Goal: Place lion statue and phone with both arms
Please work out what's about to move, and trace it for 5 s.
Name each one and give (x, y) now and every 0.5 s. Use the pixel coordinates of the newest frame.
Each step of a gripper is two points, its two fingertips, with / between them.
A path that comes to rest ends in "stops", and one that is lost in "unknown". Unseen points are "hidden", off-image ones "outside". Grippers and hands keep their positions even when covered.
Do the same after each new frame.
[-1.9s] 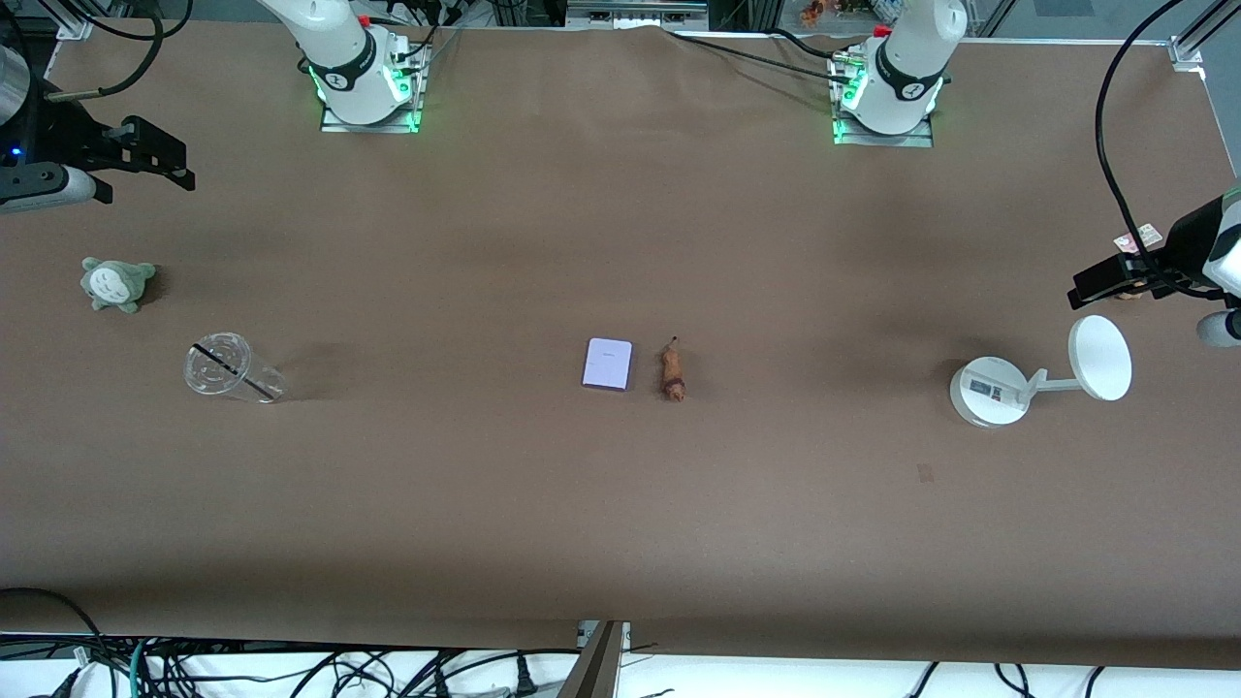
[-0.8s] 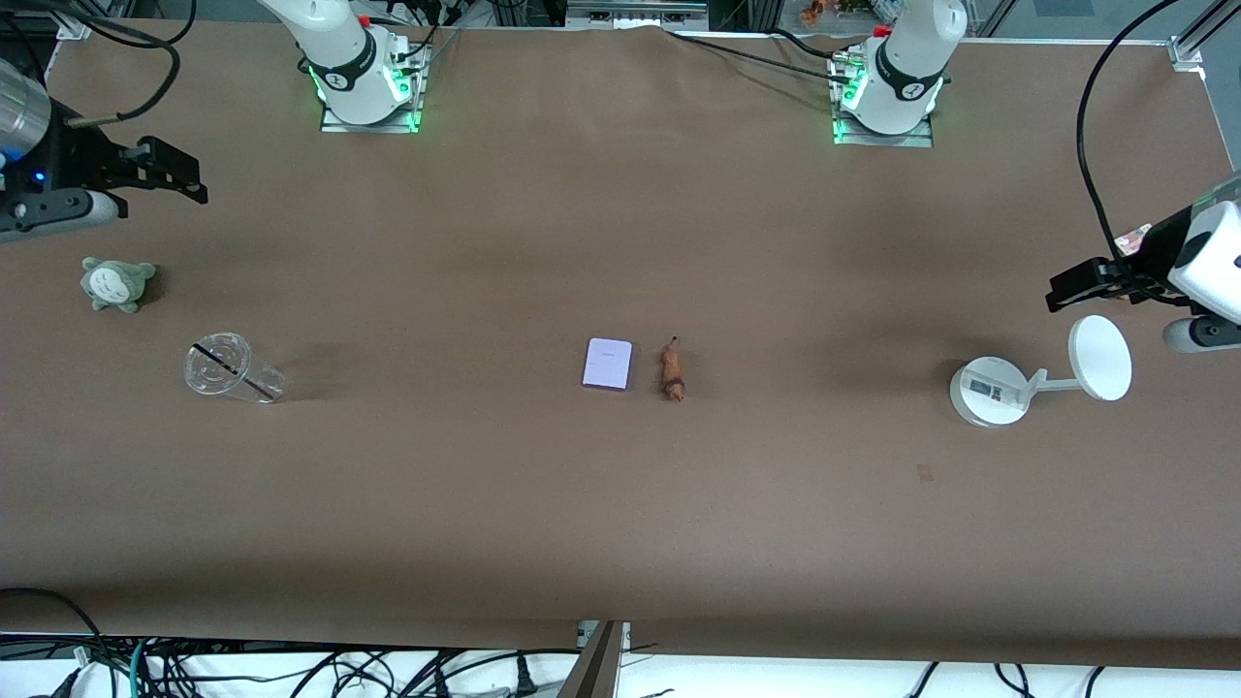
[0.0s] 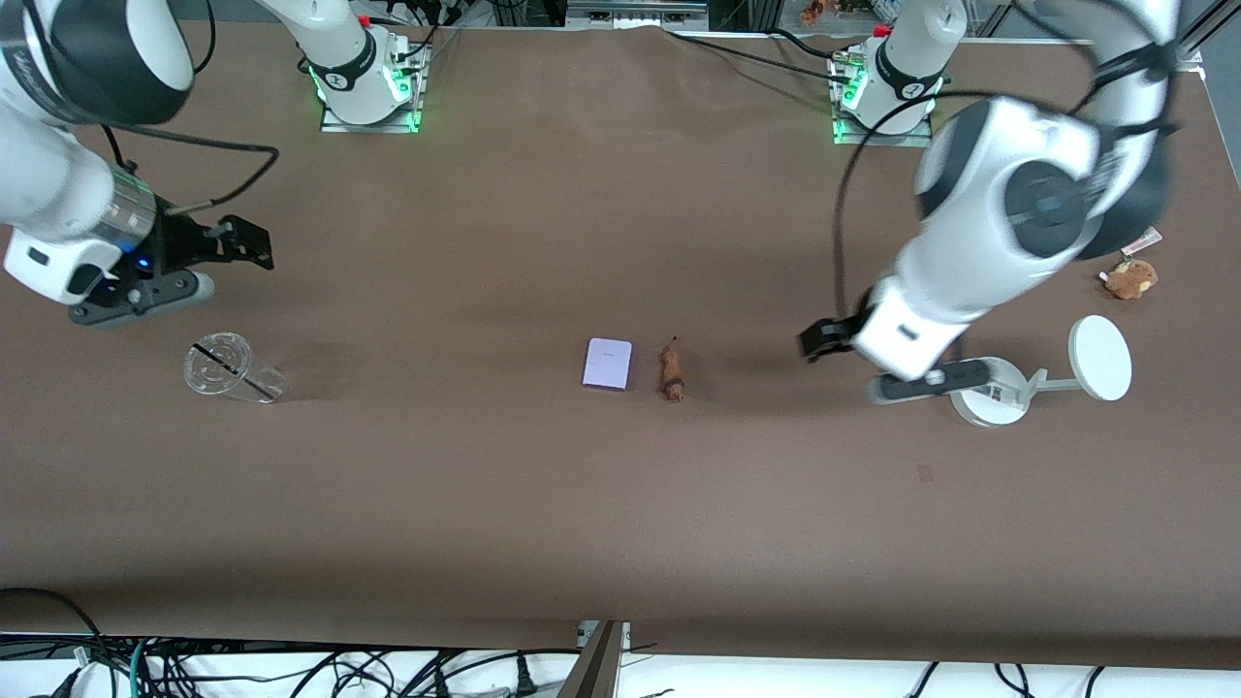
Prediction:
brown lion statue: (673, 370) (673, 370) hidden hidden hidden hidden hidden hidden hidden (918, 393) (915, 386)
robot's left gripper: (810, 355)/(875, 346) (693, 388)/(749, 379) (654, 382)/(707, 374) (643, 370)/(694, 364) (647, 377)/(695, 371) (661, 379)/(680, 376) (713, 393)/(734, 392) (825, 394)/(846, 393) (913, 396)/(934, 394) (905, 394)/(925, 392) (904, 392)/(924, 390)
robot's right gripper: (200, 283)/(267, 264) (222, 298)/(287, 280) (214, 302)/(281, 284) (216, 303)/(283, 285) (216, 303)/(283, 285) (216, 303)/(283, 285) (216, 303)/(283, 285) (216, 303)/(283, 285) (214, 303)/(281, 286) (213, 303)/(280, 286) (274, 295)/(341, 282)

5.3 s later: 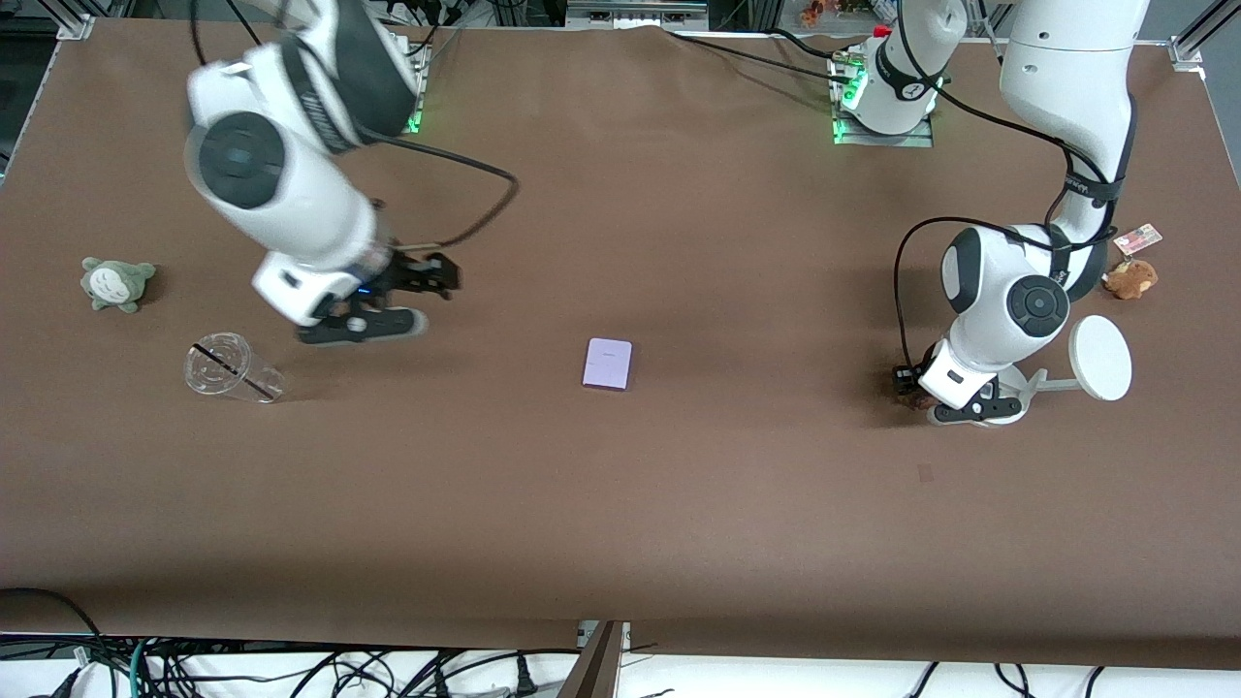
lavender folded phone: (607, 363) (607, 363) (607, 363) (607, 363) (607, 363) (607, 363) (607, 363) (591, 367) (547, 381) (445, 372) (366, 371)
robot's left gripper: (903, 391)/(928, 388) (886, 373)/(938, 365) (923, 372)/(983, 360) (1063, 316)/(1127, 298) (1063, 282)/(1137, 271) (1063, 285)/(1136, 275) stops
robot's right gripper: (373, 300)/(440, 293) (479, 326)/(538, 324) (537, 346)/(592, 347) (557, 367)/(609, 367) (573, 367)/(623, 366) (581, 367)/(630, 366) (582, 367)/(629, 367) (579, 375)/(622, 376) (520, 378)/(569, 379) (399, 374)/(450, 366) (327, 376)/(379, 367)

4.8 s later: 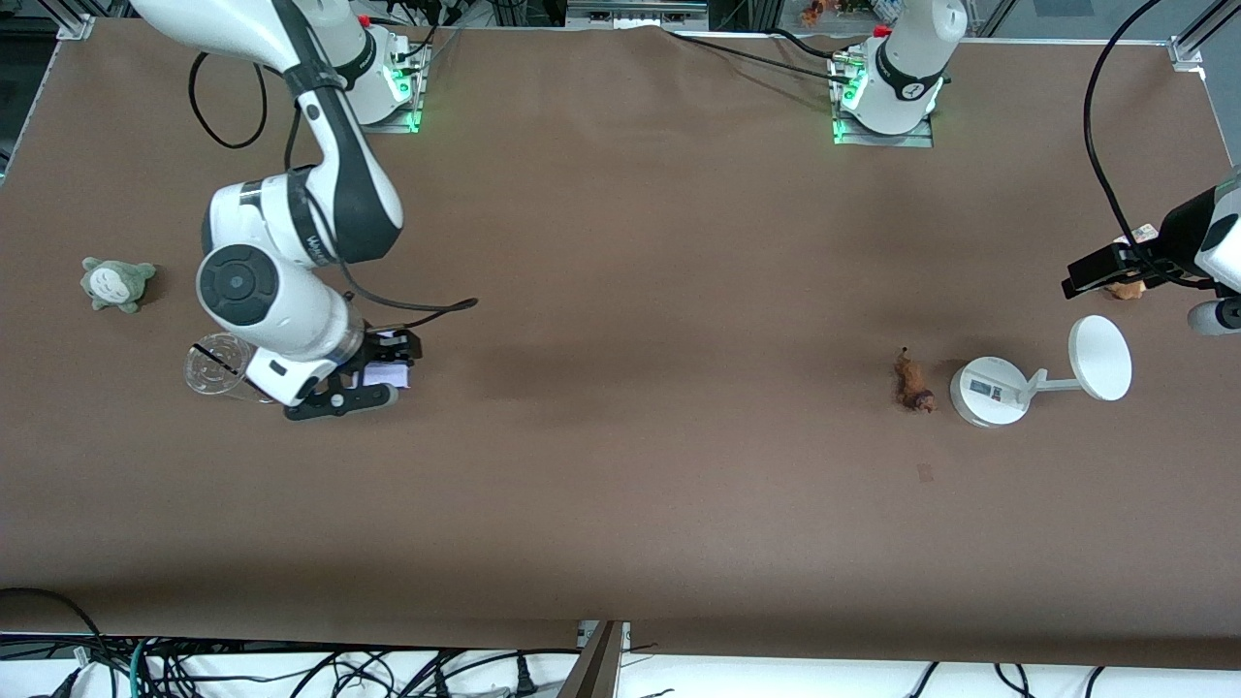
lavender folded phone: (388, 366) (342, 376) (338, 376) (332, 381) stops
robot's right gripper: (353, 369)/(404, 361) (312, 379)/(361, 371) (314, 374)/(360, 370) (307, 382)/(352, 379) (308, 386)/(353, 382) (308, 388)/(352, 384) (304, 388)/(355, 384) (302, 390)/(354, 386) (287, 360)/(342, 354) (230, 276)/(292, 265) (153, 221)/(229, 210)

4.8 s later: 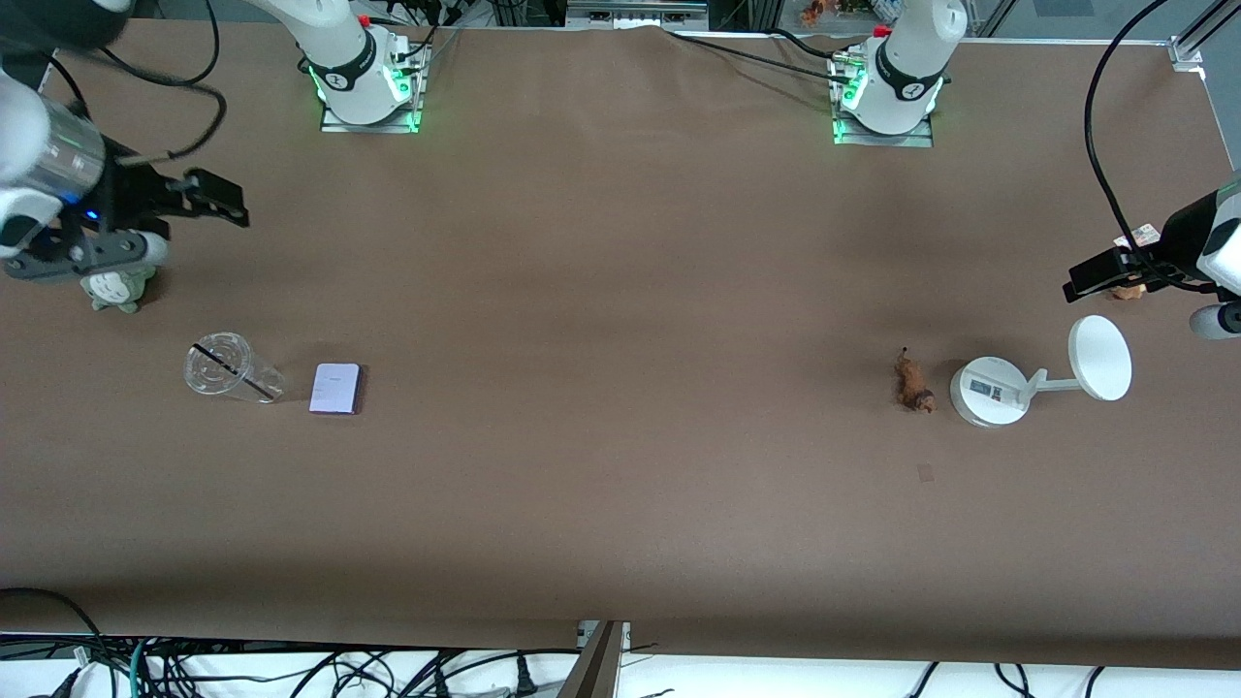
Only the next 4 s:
robot's right gripper: (171, 233)/(243, 220) (162, 229)/(236, 218) (159, 223)/(234, 213) (148, 222)/(222, 212) (135, 219)/(208, 209) stops

